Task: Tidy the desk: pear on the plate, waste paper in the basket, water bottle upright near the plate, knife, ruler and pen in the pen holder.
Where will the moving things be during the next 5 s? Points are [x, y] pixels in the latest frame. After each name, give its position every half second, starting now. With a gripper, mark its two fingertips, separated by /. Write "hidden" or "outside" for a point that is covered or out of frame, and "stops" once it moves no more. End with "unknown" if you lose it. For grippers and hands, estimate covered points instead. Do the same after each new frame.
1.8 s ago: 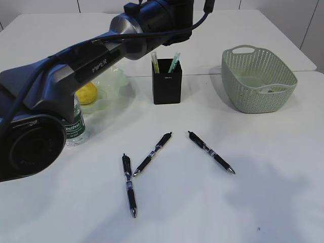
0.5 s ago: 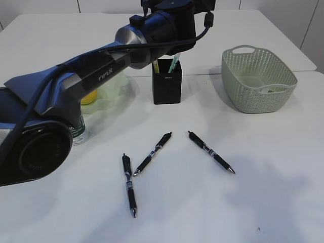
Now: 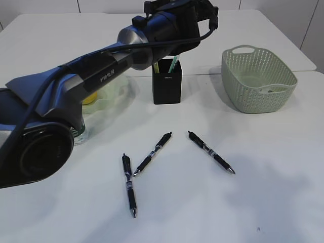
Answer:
robot's left gripper: outside outside [179, 12]/[191, 13] [186, 14]/[198, 15] [194, 11]/[206, 13] outside outside outside outside outside outside
robot's right gripper: outside outside outside outside outside outside outside [316, 100]/outside [289, 118]/[303, 112] [283, 123]/[297, 117] [284, 124]/[298, 119]

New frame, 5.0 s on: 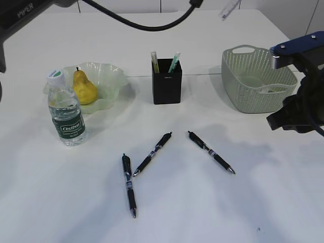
clear plastic ruler: [239, 0] [204, 5] [195, 21] [189, 28] [178, 29] [177, 36] [175, 45] [174, 41] [173, 36] [173, 34] [175, 33]
robot's left gripper: outside outside [206, 8]/[208, 11] [189, 15]/[191, 18] [181, 24]/[183, 27] [181, 25]/[183, 29] [177, 40]/[179, 45] [176, 34]/[179, 39] [174, 26]/[177, 30] stops
robot's right gripper: [284, 124]/[298, 119] [284, 125]/[298, 119] [281, 121]/[295, 116] [275, 114]/[289, 109] [266, 107]/[280, 103] [262, 102]/[276, 97] [261, 101]/[275, 96] [257, 100]/[271, 96] [248, 102]/[261, 98] [245, 100]/[257, 96] [244, 99]/[257, 96]

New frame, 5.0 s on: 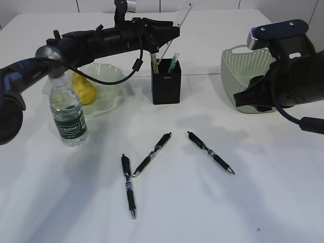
clear plastic ruler: [175, 33] [174, 33] [175, 36] [175, 36] [175, 36] [176, 36] [176, 36] [176, 43] [175, 56] [175, 68] [175, 72]
robot's right gripper: [244, 99]/[257, 96] [243, 97]/[255, 93] [240, 93]/[253, 89] [237, 99]/[250, 95] stops

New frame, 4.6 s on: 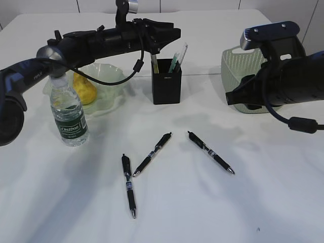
robot's left gripper: [174, 27]/[179, 32] [170, 29]/[174, 32] [157, 28]/[161, 32] [156, 8]/[160, 11] outside outside outside outside outside outside outside
robot's right gripper: [235, 97]/[247, 93] [238, 101]/[250, 97] [240, 93]/[253, 90] [246, 95]/[259, 92] [256, 82]/[269, 78] [271, 73]/[286, 70] [287, 100]/[303, 97] [287, 73]/[304, 71] [283, 75]/[299, 73] [277, 78]/[294, 75] [273, 79]/[289, 76]

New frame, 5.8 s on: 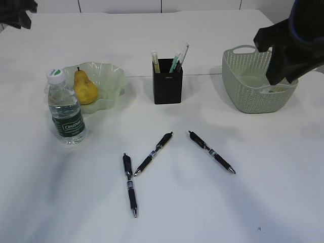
robot's left gripper: [20, 24]/[26, 24] [3, 31]/[9, 31] outside outside outside outside outside outside outside outside outside
robot's right gripper: [271, 80]/[287, 77] [271, 80]/[287, 77] [271, 80]/[287, 77] [271, 81]/[287, 78] [269, 84]/[285, 81] [269, 84]/[285, 81] [261, 92]/[283, 88] [238, 113]/[258, 108] [217, 122]/[233, 116] [202, 111]/[216, 105] [194, 112]/[207, 105]

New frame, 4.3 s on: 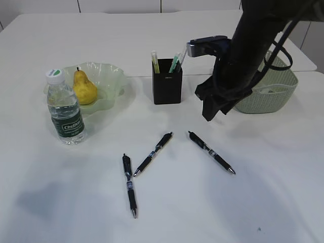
robot's right gripper: [207, 118]/[222, 112] [194, 105]/[206, 99] [191, 120]/[204, 113] [197, 139]/[209, 131] [198, 141]/[210, 134] [197, 146]/[209, 139] [197, 149]/[209, 142] [197, 153]/[209, 146] stops

